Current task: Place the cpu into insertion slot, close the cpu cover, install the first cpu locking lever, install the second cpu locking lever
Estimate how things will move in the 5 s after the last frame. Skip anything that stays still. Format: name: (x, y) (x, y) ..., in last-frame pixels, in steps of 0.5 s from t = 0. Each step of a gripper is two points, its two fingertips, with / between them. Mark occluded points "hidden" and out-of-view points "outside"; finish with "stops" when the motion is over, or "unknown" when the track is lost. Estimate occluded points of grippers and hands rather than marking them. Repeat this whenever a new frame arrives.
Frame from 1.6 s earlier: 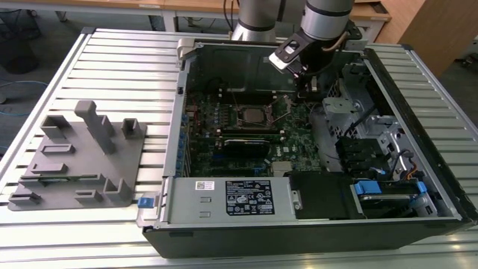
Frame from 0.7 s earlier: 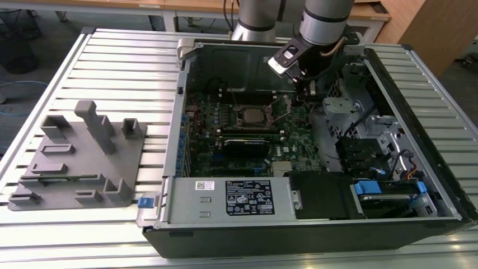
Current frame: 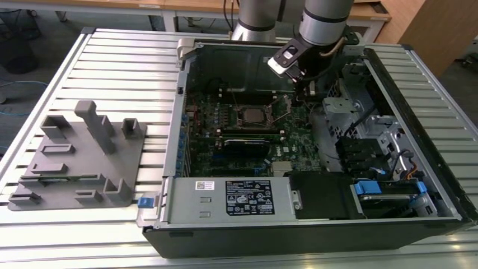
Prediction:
gripper: (295, 112)/(295, 112) (295, 112)/(295, 112) (294, 112)/(294, 112) (291, 112)/(291, 112) (287, 112)/(287, 112) stops

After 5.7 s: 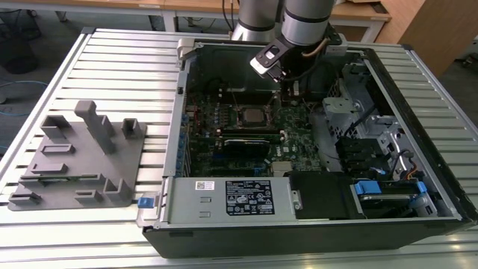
metal CPU socket cover: (273, 106) (272, 106) (271, 105) (270, 105) (268, 106) (261, 109) (256, 115) stops
gripper: (282, 113)/(282, 113) (279, 113)/(279, 113) (279, 114)/(279, 113) (279, 114)/(279, 113) (274, 114)/(274, 114) (271, 114)/(271, 114) stops

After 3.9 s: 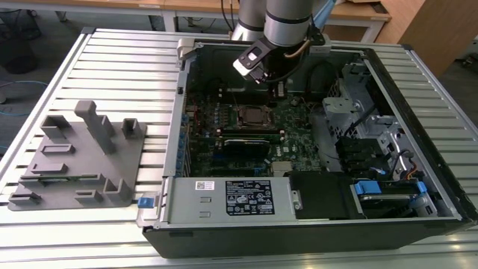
gripper: (271, 114)/(271, 114) (269, 114)/(269, 114) (269, 114)/(269, 114) (266, 114)/(266, 114) (260, 115)/(260, 114) stops

